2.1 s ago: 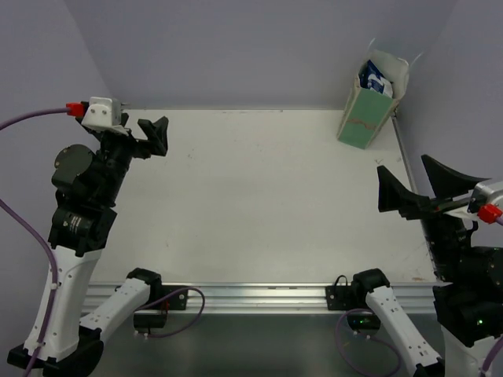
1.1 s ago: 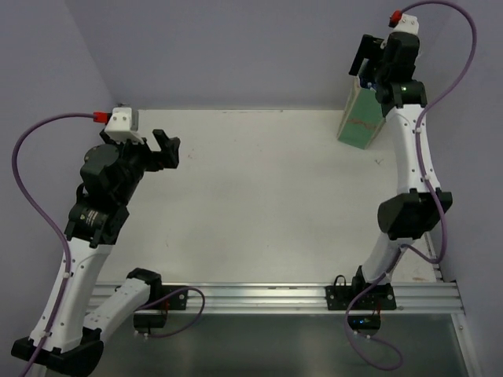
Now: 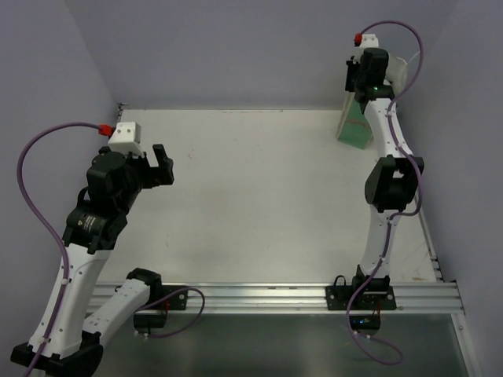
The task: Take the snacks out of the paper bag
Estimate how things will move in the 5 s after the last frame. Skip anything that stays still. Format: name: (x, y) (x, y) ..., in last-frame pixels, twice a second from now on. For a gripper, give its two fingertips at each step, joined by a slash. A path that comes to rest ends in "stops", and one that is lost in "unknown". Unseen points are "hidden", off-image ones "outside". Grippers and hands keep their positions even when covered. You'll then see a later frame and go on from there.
green paper bag: (371, 101) (334, 122) (277, 156) (277, 156) (277, 156) (277, 156) (279, 155) (302, 155) (311, 165) (306, 170) (303, 173)
blue and white snack packet: hidden hidden (276, 147) (276, 147) (276, 147) (276, 147) (275, 147) (293, 153) (301, 164) (293, 168) (286, 172)
robot's left gripper: (137, 162)/(170, 161) (140, 153)/(173, 153) (148, 145)/(180, 145) (150, 144)/(181, 144) (160, 144)/(190, 147) (168, 149)/(196, 152) (184, 144)/(207, 147) (232, 133)/(253, 136) (269, 162)/(289, 159) (254, 153)/(274, 148) (261, 159)/(280, 154)
robot's right gripper: (351, 77)/(351, 77) (307, 116)/(307, 116) (265, 162)/(269, 160) (291, 126)/(313, 116) (298, 127)/(310, 121) (295, 118)/(300, 114) (300, 120)/(300, 120) (323, 114)/(323, 114) (316, 134)/(316, 134) (301, 142)/(301, 142) (298, 144)/(298, 144)

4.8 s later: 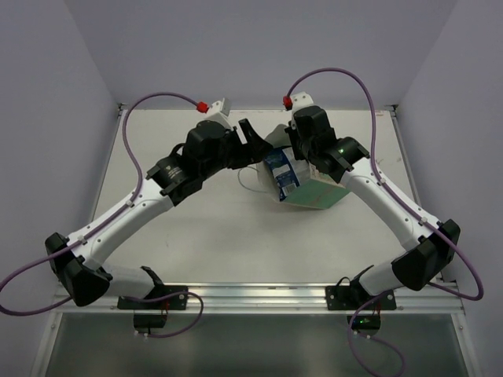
blue and white snack packet: (287, 170) (285, 174) (281, 173) (207, 121) (194, 157) (191, 163) stops
blue snack packet with red lettering: hidden hidden hidden (300, 163) (301, 164) (300, 165) (301, 168) (299, 170) (294, 170) (292, 173) (289, 174)
blue Kettle vinegar chips bag: hidden hidden hidden (290, 167) (290, 168) (289, 171) (293, 175) (292, 179) (287, 181) stops
large blue chips bag with white panels: hidden hidden hidden (284, 172) (284, 173) (284, 177) (289, 181) (288, 185) (284, 187) stops
orange snack packet: hidden hidden hidden (318, 174) (319, 174) (320, 176) (320, 177) (316, 181) (312, 184) stops
teal candy packet: hidden hidden hidden (312, 170) (312, 172) (313, 174) (313, 176) (309, 179) (306, 181) stops
robot's left gripper: (251, 152)/(271, 146) (266, 173)/(285, 169) (277, 168)/(277, 168) (198, 123)/(198, 123) (186, 155)/(194, 152) (226, 130)/(248, 127) (271, 163)/(290, 160) (275, 165)/(292, 162) (281, 161)/(293, 157) (283, 171)/(297, 167) (289, 170)/(295, 167)

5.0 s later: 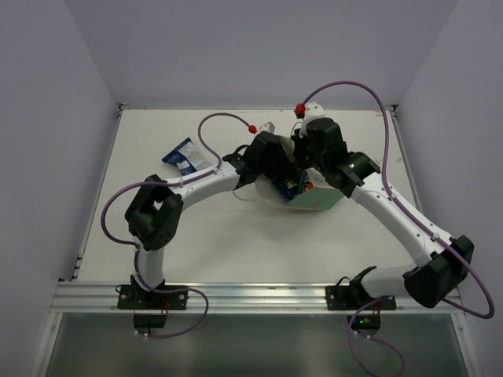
green paper bag: (299, 177) (298, 176) (298, 175) (298, 174) (298, 174) (300, 176) (300, 177) (301, 177) (304, 176) (310, 180) (310, 182)
blue snack packet with red lettering: (289, 174) (271, 155) (248, 144) (223, 139) (218, 138) stops
blue Kettle vinegar chips bag: (286, 183) (288, 177) (289, 174) (290, 173) (290, 173) (290, 174) (289, 174) (288, 172) (223, 136) (217, 198) (207, 211)
large blue chips bag with white panels: (283, 187) (283, 183) (283, 181) (283, 179) (283, 179) (285, 181) (286, 181) (288, 180) (294, 174) (300, 179) (301, 184)
orange snack packet: (310, 185) (311, 183) (312, 181) (313, 181) (313, 181) (312, 181) (310, 182) (310, 183) hidden (320, 188) (321, 190)
teal candy packet: (303, 182) (306, 180) (307, 179) (307, 178) (307, 178) (306, 180) (304, 181) (304, 182) (308, 182) (315, 187) (317, 190)
robot's left gripper: (290, 169)/(294, 167) (281, 152)/(281, 152) (182, 110)/(182, 110) (209, 125)/(213, 124) (218, 133)/(241, 126) (272, 164)/(291, 159) (281, 172)/(298, 168) (287, 170)/(287, 170) (213, 119)/(213, 119) (214, 178)/(214, 178) (181, 194)/(205, 184)
robot's right gripper: (295, 152)/(295, 152) (298, 151)/(298, 151) (307, 147)/(307, 147) (304, 149)/(304, 149) (304, 150)/(304, 150) (303, 151)/(303, 151) (301, 151)/(301, 151) (301, 153)/(301, 153) (306, 154)/(306, 154) (312, 158)/(312, 158) (311, 162)/(311, 162)

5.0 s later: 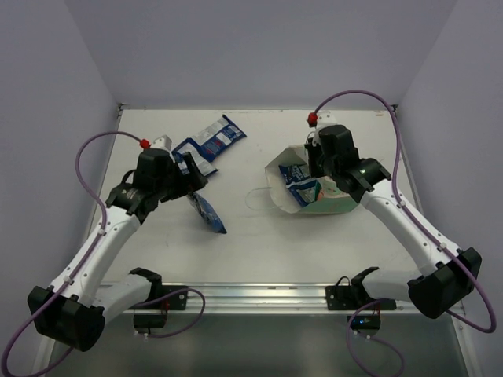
blue Kettle vinegar chips bag: (206, 211) (178, 236) stops
large blue chips bag with white panels: (301, 184) (301, 188) (299, 188) (301, 192) (294, 189) (294, 186) (284, 171) (221, 134) (217, 153) (239, 190) (231, 197)
orange snack packet: (321, 190) (326, 189) (324, 189) (321, 188) (315, 189) (315, 189) (315, 189) (311, 186) (317, 192) (317, 199) (314, 202)
teal candy packet: (317, 190) (318, 188) (317, 187) (315, 188) (308, 188) (308, 188) (308, 188) (302, 188) (306, 196) (306, 203) (305, 206)
robot's left gripper: (180, 190)/(205, 180) (223, 159)/(247, 154) (274, 162)/(296, 161) (284, 178)/(306, 176) (275, 185)/(297, 183) (277, 181)/(290, 179) (288, 158)/(288, 158) (202, 111)/(202, 111) (225, 138)/(225, 138) (220, 162)/(244, 164) (251, 145)/(270, 162)
robot's right gripper: (311, 162)/(311, 162) (314, 154)/(314, 154) (312, 153)/(312, 153) (309, 152)/(309, 152) (306, 157)/(306, 157) (303, 159)/(303, 159) (307, 156)/(307, 156) (320, 154)/(320, 154) (325, 157)/(325, 157) (321, 161)/(321, 161) (313, 165)/(313, 165)

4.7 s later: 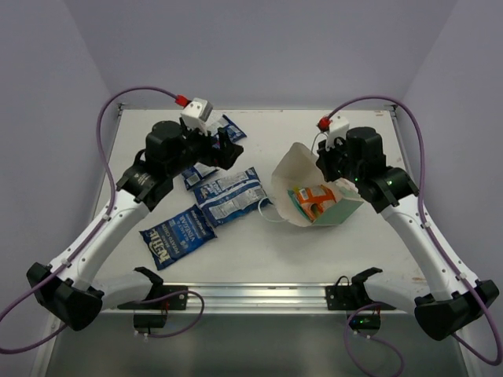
green paper bag: (316, 187) (314, 189) (310, 192) (306, 191) (306, 189) (309, 189) (308, 191) (305, 191) (316, 190) stops
orange snack packet: (315, 201) (314, 203) (309, 203) (304, 201) (303, 199) (301, 197) (299, 196) (299, 195) (307, 197) (311, 198) (307, 200)
teal candy packet: (305, 204) (304, 207) (301, 208) (297, 205) (296, 203) (295, 200) (293, 200) (292, 200) hidden hidden hidden
robot's left gripper: (217, 140)/(242, 148) (276, 167)/(290, 187) (282, 186)/(296, 196) (284, 186)/(303, 188) (283, 191)/(304, 190) (289, 189)/(307, 186) (295, 190)/(306, 187) (294, 187)/(294, 187) (273, 152)/(273, 152) (268, 157)/(283, 155) (287, 193)/(304, 189)
robot's right gripper: (317, 163)/(317, 163) (311, 166)/(311, 166) (303, 165)/(303, 165) (301, 163)/(301, 163) (301, 164)/(301, 164) (299, 163)/(299, 163) (296, 165)/(296, 165) (299, 166)/(299, 166) (313, 165)/(313, 165) stops

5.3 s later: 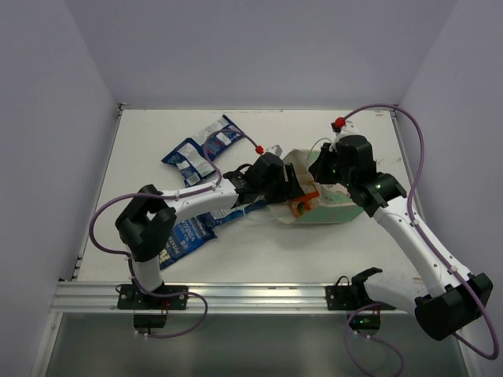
orange snack packet: (304, 202) (299, 197) (279, 162) (249, 125) (260, 148) (260, 148) (260, 148) (260, 148) (260, 148) (260, 148) hidden
teal candy packet: hidden hidden (316, 196) (326, 199) (318, 200) (309, 201) (310, 197) hidden hidden hidden (297, 172)
robot's left gripper: (286, 198)/(304, 194) (296, 194)/(296, 194) (269, 149)/(269, 149) (227, 110)/(227, 110) (248, 131)/(266, 127) (251, 121)/(274, 121) (288, 182)/(309, 183) (292, 192)/(315, 192) (292, 192)/(316, 192) (306, 199)/(306, 199) (300, 179)/(300, 179)
robot's right gripper: (310, 168)/(310, 168) (304, 169)/(304, 169) (311, 172)/(311, 172) (320, 175)/(320, 175) (319, 168)/(319, 168) (314, 161)/(314, 161) (316, 157)/(316, 157) (316, 160)/(316, 160) (315, 160)/(315, 160) (311, 162)/(311, 162) (317, 164)/(317, 164)

